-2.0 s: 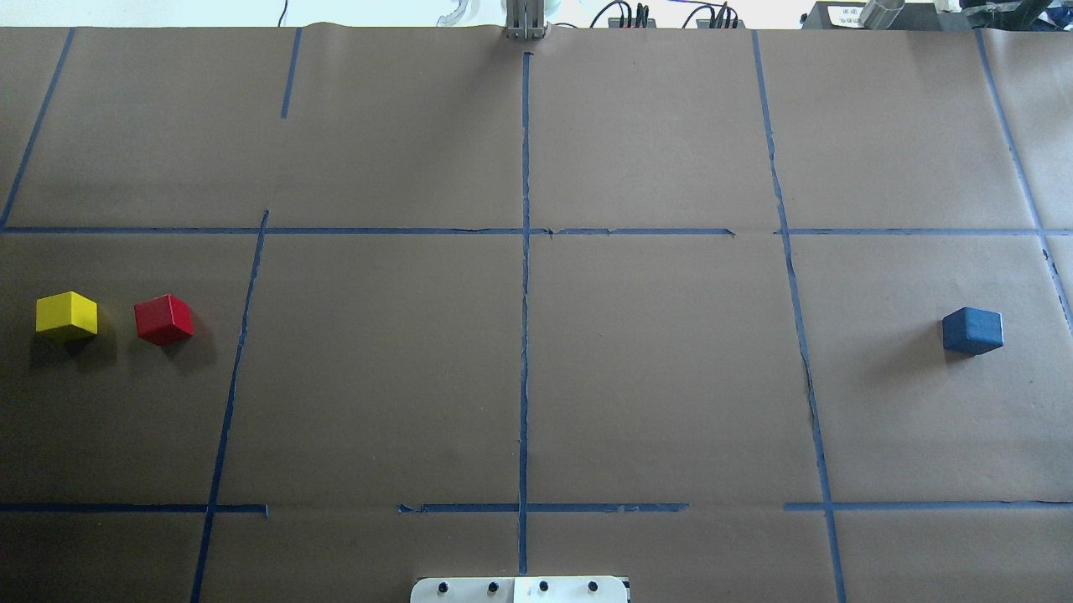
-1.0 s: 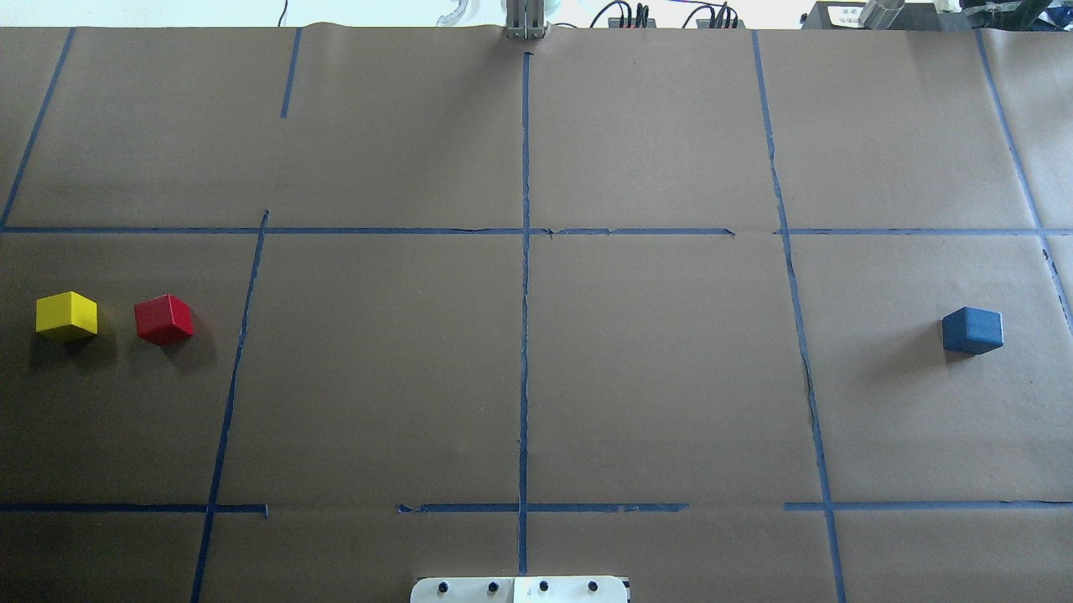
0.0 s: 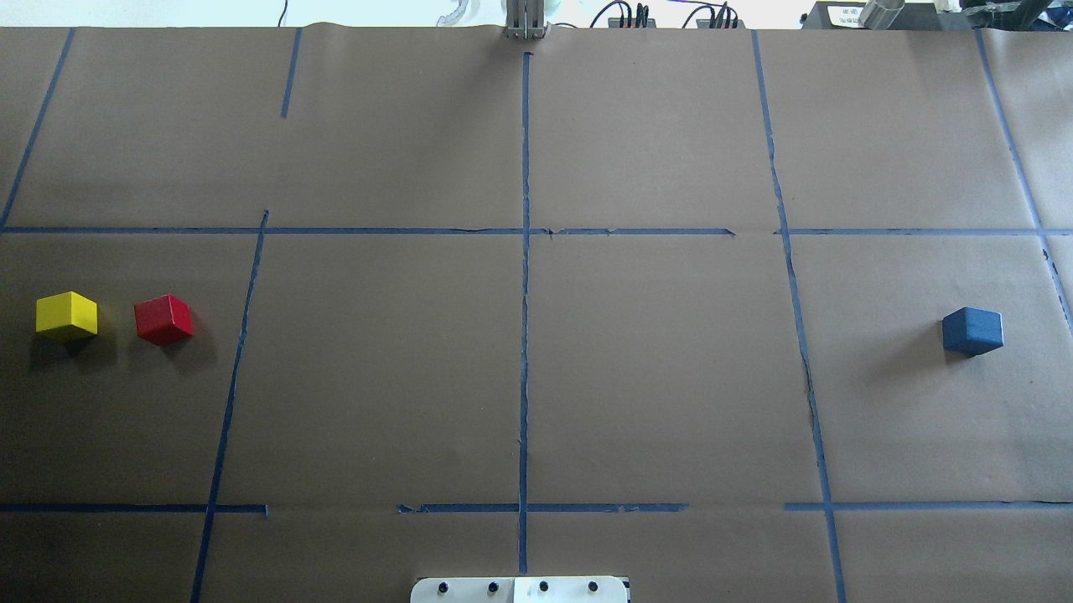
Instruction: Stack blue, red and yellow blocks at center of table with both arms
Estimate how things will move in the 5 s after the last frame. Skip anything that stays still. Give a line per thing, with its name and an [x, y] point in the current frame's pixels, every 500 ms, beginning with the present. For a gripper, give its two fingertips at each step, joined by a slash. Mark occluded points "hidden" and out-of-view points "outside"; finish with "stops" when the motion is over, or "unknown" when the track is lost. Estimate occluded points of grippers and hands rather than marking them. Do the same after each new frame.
blue block: [972, 330] [972, 330] [972, 330] [972, 330] [975, 330] [850, 310] [662, 280] [549, 293] [529, 302] [520, 313] [520, 313]
robot's right gripper: outside [1011, 315]/[1071, 323] [966, 329]/[1028, 334] [961, 334]/[1022, 338] [957, 335]/[1005, 338] [848, 293]/[883, 295] [627, 282]/[663, 287] [524, 296]/[560, 302] [518, 306]/[553, 312] [510, 315]/[545, 319] [501, 315]/[549, 317]

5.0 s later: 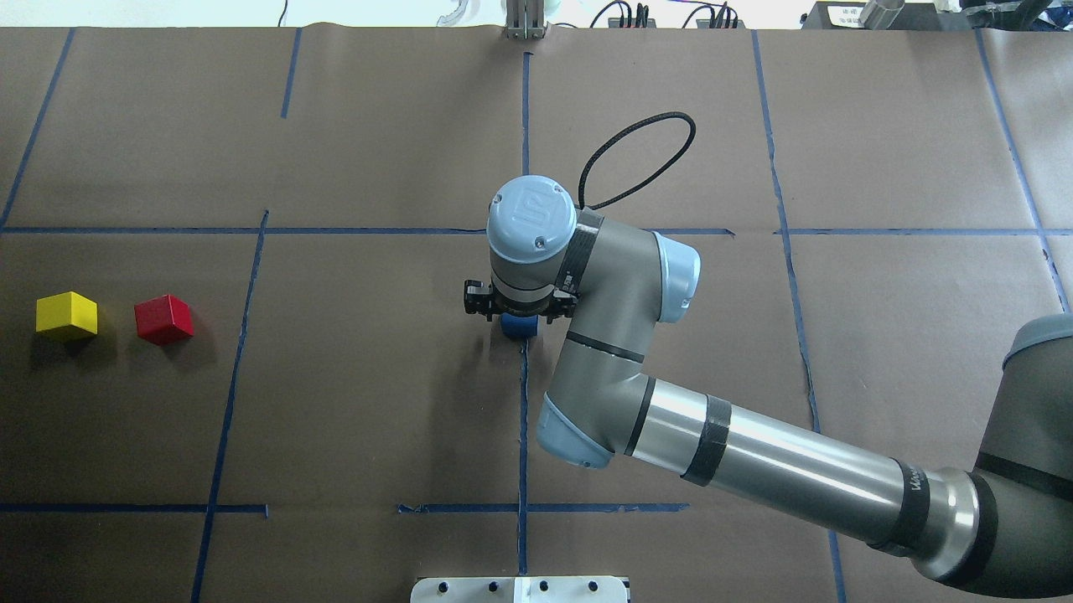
red block: [163, 320] [163, 320] [163, 320] [163, 320] [163, 320] [163, 320] [183, 312] [243, 288] [379, 285] [490, 285] [515, 290]
robot's left gripper: outside outside outside/[50, 302] [104, 322]/[165, 306] [127, 336]/[187, 318] [133, 330]/[192, 313] [148, 323]/[187, 312] [195, 297]/[230, 288] [401, 285]/[439, 280] [500, 285]/[539, 283] [498, 292]/[536, 291]
robot's right gripper: [501, 315]/[549, 317] [544, 257]/[608, 265] [763, 207]/[827, 211] [854, 209]/[917, 208] [859, 211]/[921, 210] [859, 211]/[921, 211] [859, 211]/[921, 211] [859, 207]/[921, 207] [888, 202]/[951, 203] [906, 217]/[968, 218] [907, 220]/[969, 222]

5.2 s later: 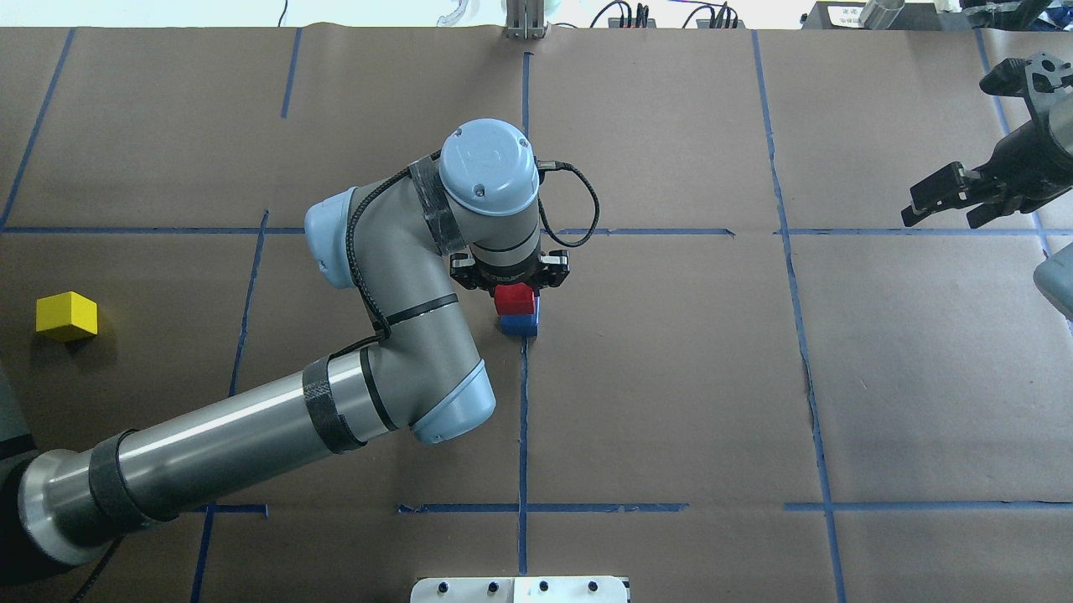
robot's left gripper: [497, 292]/[534, 291] [499, 296]/[537, 296] [500, 298]/[538, 297] [502, 303]/[539, 303] [491, 300]/[548, 300] [490, 280]/[559, 280] [356, 249]/[426, 260] [179, 250]/[247, 265] [48, 283]/[118, 284] [25, 297]/[94, 284] [23, 303]/[90, 289]

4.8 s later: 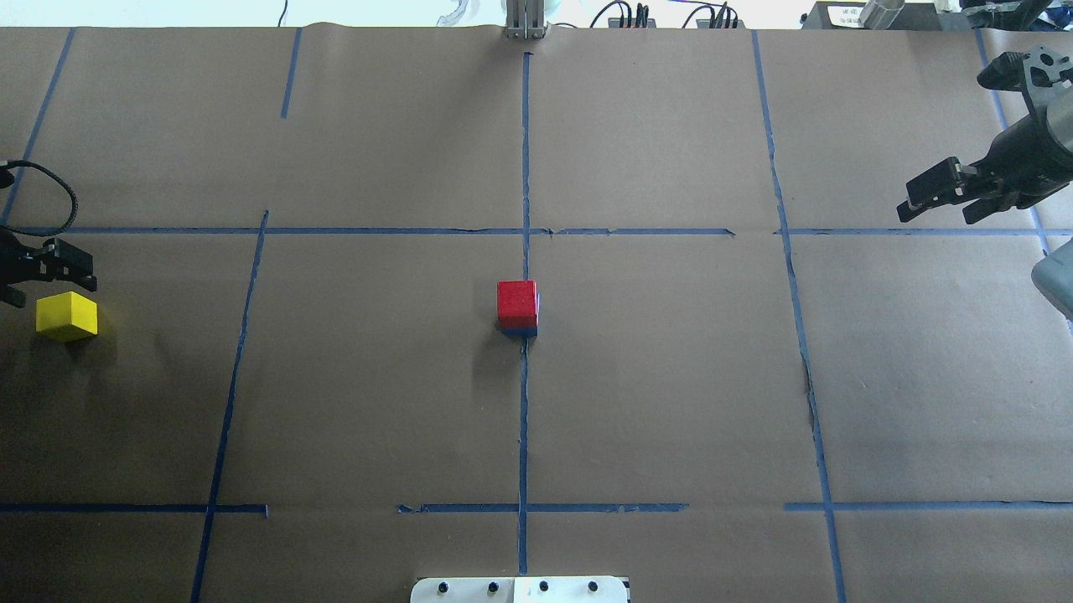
yellow block: [67, 317] [67, 317] [67, 317] [66, 318] [118, 295] [234, 283] [369, 282] [505, 281] [510, 282] stops
robot's left gripper: [25, 301]/[92, 287] [22, 307]/[88, 292] [19, 312]/[86, 297] [28, 315]/[82, 303] [84, 296]/[120, 286] [236, 272]/[272, 259] [407, 267]/[449, 256] [490, 275]/[532, 268] [504, 279]/[544, 274] [501, 277]/[541, 272] [496, 277]/[536, 272]

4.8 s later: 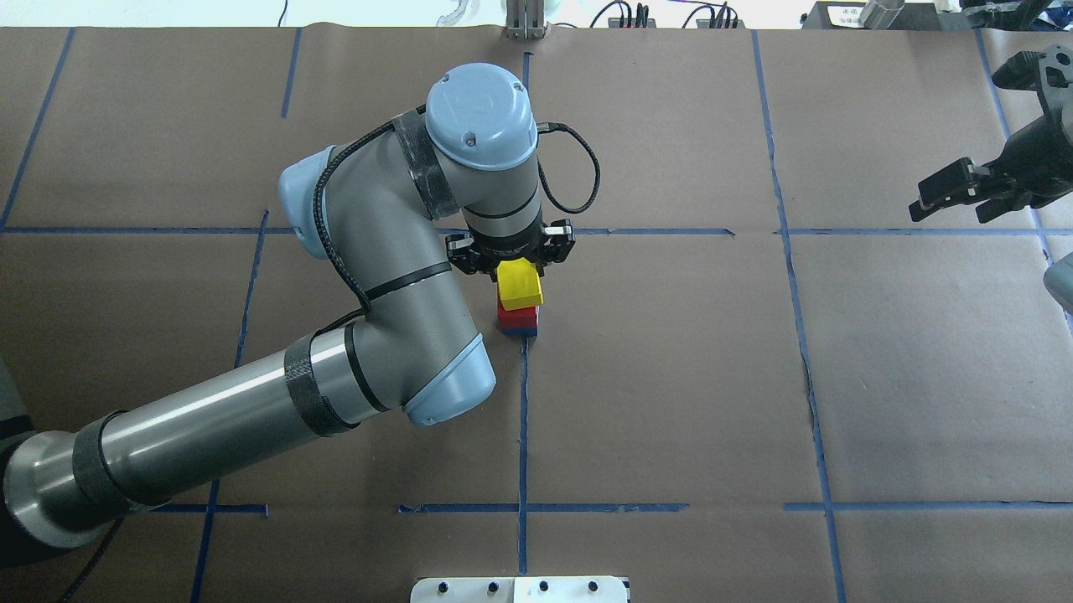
yellow block: [518, 283] [517, 287] [517, 292] [517, 296] [518, 300] stops
robot's left gripper: [497, 276]/[536, 271] [497, 279]/[537, 274] [494, 283]/[533, 278] [499, 296]/[539, 292] [493, 294]/[554, 288] [484, 269]/[555, 261] [382, 242]/[455, 243] [201, 222]/[269, 242] outside/[47, 247] outside outside
robot's right gripper: [915, 215]/[978, 216] [914, 216]/[978, 217] [915, 216]/[978, 218] [915, 217]/[979, 218] [915, 217]/[979, 218] [915, 217]/[979, 218] [929, 209]/[993, 211] [1028, 181]/outside outside outside outside

